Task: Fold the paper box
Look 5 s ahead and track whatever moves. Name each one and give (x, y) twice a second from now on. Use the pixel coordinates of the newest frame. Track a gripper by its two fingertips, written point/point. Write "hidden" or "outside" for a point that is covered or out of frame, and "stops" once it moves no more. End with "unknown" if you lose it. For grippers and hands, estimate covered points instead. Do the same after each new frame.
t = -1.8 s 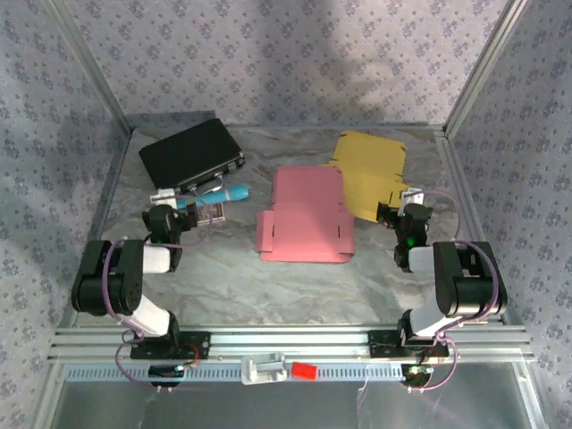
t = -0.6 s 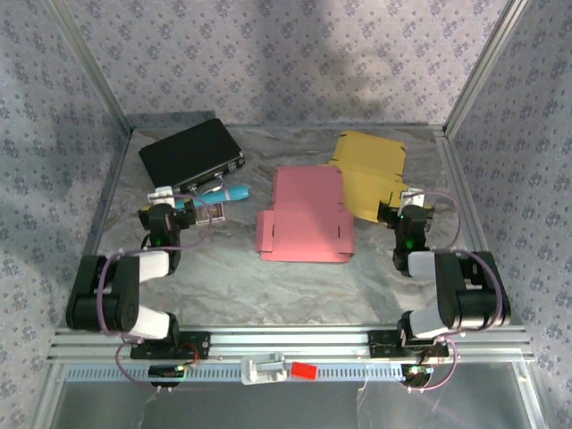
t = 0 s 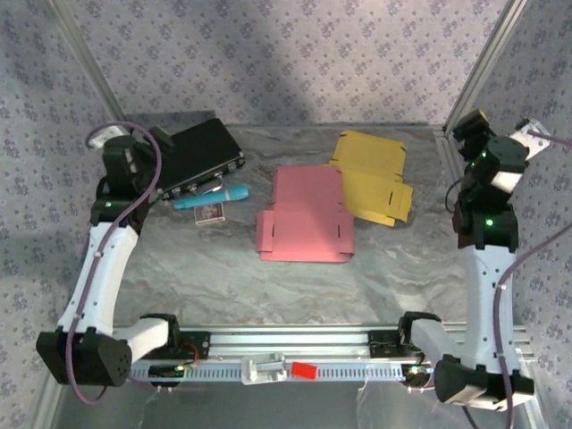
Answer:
robot's left gripper: (140, 153)/(159, 134) (257, 229)/(268, 221) (256, 230)/(264, 224) (258, 233)/(266, 227) stops
robot's right gripper: (476, 115)/(504, 144) (360, 214)/(373, 225) (348, 213)/(360, 224) (343, 217)/(353, 227) (342, 212)/(350, 223) (350, 228)/(362, 241) (339, 245)/(345, 260) (332, 252)/(337, 269) (325, 260)/(331, 278) (340, 253)/(347, 270) (323, 258)/(328, 276)

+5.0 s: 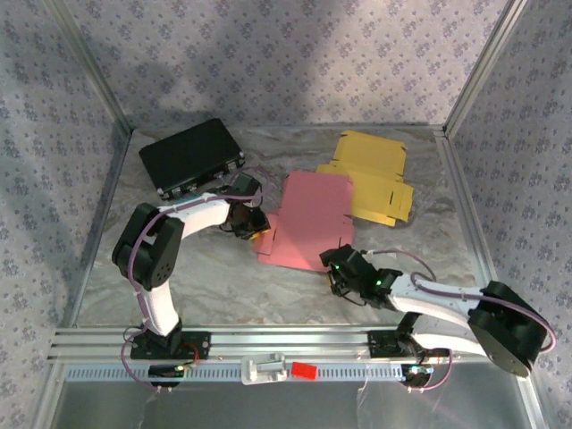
pink paper box: (310, 223) (308, 216) (299, 206) (290, 181) (282, 156) (293, 169) (302, 180) (306, 194) (296, 217) (293, 230) (298, 231)
robot's left gripper: (259, 234)/(265, 231) (259, 234)/(266, 231) (258, 234)/(265, 231) (251, 186)/(269, 186) (228, 171)/(251, 183) (217, 153)/(240, 164) (241, 162)/(256, 172) (259, 182)/(259, 182) (248, 200)/(248, 200) (246, 211)/(246, 211) (250, 211)/(251, 211)
robot's right gripper: (323, 258)/(328, 275) (333, 249)/(336, 260) (333, 238)/(333, 239) (323, 184)/(323, 184) (316, 116)/(316, 116) (326, 125)/(326, 125) (332, 142)/(332, 142) (342, 153)/(342, 153) (323, 166)/(323, 166) (306, 171)/(308, 176) (288, 181)/(292, 189)

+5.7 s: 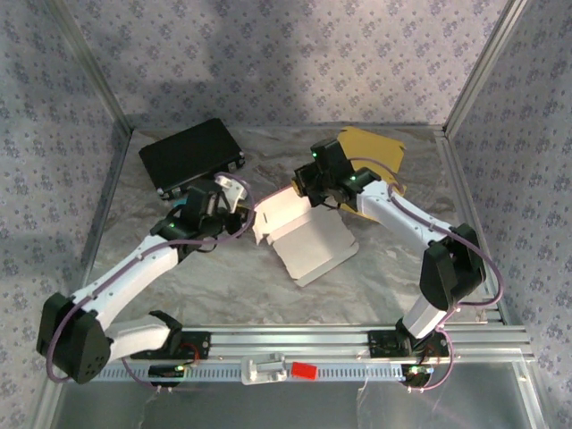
pink paper box: (304, 233) (302, 233) (300, 233) (299, 233) (299, 232) (293, 242) (296, 244) (298, 242) (298, 239) (297, 236) (295, 232)
robot's left gripper: (245, 210)/(253, 213) (241, 173)/(252, 166) (251, 199)/(262, 188) (257, 202)/(267, 191) (265, 200)/(274, 191) (212, 209)/(224, 199) (207, 233)/(215, 229) (220, 240)/(226, 239) (236, 244)/(244, 244) (244, 242)/(254, 244) (244, 233)/(254, 235)
robot's right gripper: (295, 184)/(295, 184) (295, 184)/(295, 184) (295, 185)/(295, 186) (295, 185)/(295, 185) (298, 185)/(298, 186) (292, 197)/(292, 197) (276, 204)/(276, 204) (276, 206)/(276, 206) (276, 205)/(276, 206) (275, 199)/(275, 199) (276, 199)/(276, 199)

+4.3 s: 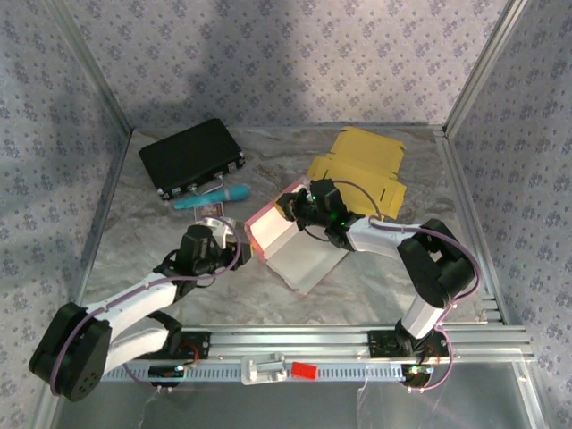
pink paper box: (298, 237) (296, 234) (294, 230) (292, 231) (292, 232) (291, 232) (289, 232) (285, 229) stops
robot's left gripper: (243, 246)/(251, 247) (245, 234)/(254, 236) (246, 232)/(255, 233) (247, 226)/(251, 227) (248, 221)/(250, 221) (249, 217)/(250, 217) (250, 216)/(251, 216) (243, 217)/(243, 217) stops
robot's right gripper: (275, 202)/(275, 202) (276, 199)/(276, 199) (276, 199)/(276, 199) (276, 198)/(276, 198) (278, 196)/(279, 196) (281, 195)/(281, 196) (284, 195)/(284, 195) (306, 178)/(311, 192) (305, 166)/(315, 178) (302, 182)/(314, 191) (292, 187)/(304, 195)

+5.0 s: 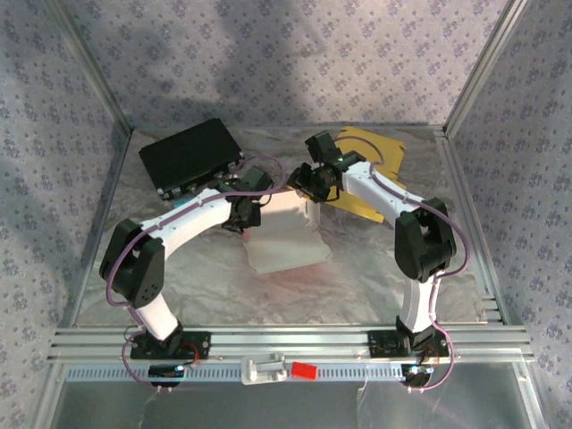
pink paper box: (283, 231) (285, 217) (286, 203) (287, 191) (289, 187) (287, 189) (285, 191) (285, 192) (286, 193) (288, 195) (294, 197)
robot's left gripper: (242, 220)/(243, 220) (244, 211)/(244, 211) (248, 201)/(249, 201) (254, 181)/(254, 181) (258, 178)/(258, 177) (257, 180)/(257, 180) (256, 181)/(256, 181) stops
robot's right gripper: (292, 187)/(304, 195) (314, 187)/(327, 195) (349, 183)/(355, 188) (336, 161)/(341, 163) (328, 162)/(334, 162) (318, 169)/(323, 167) (316, 174)/(324, 170) (314, 174)/(322, 171) (312, 175)/(321, 172) (312, 177)/(324, 173) (317, 177)/(325, 174)

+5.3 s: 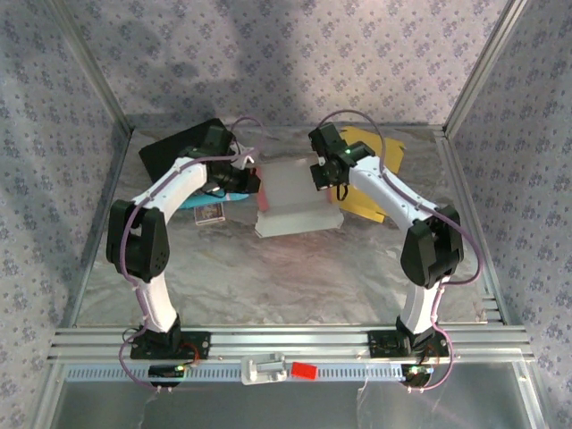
pink paper box: (298, 198) (301, 214) (298, 223) (299, 223) (300, 225) (300, 227) (299, 227) (297, 228) (293, 229) (285, 233) (283, 232)
robot's left gripper: (260, 190)/(260, 190) (263, 209)/(263, 209) (262, 214)/(262, 214) (262, 217)/(262, 217) (262, 217)/(262, 217) (262, 220)/(263, 220) (263, 221)/(265, 221) (265, 222)/(265, 222) (260, 224)/(260, 224) (250, 224)/(250, 224) (249, 222)/(249, 222)
robot's right gripper: (326, 177)/(328, 177) (329, 195)/(329, 195) (328, 205)/(328, 205) (326, 205)/(328, 205) (327, 207)/(330, 206) (328, 211)/(329, 211) (329, 211)/(329, 211) (329, 211)/(329, 211) (327, 215)/(327, 215) (319, 216)/(319, 216) (318, 218)/(318, 218)

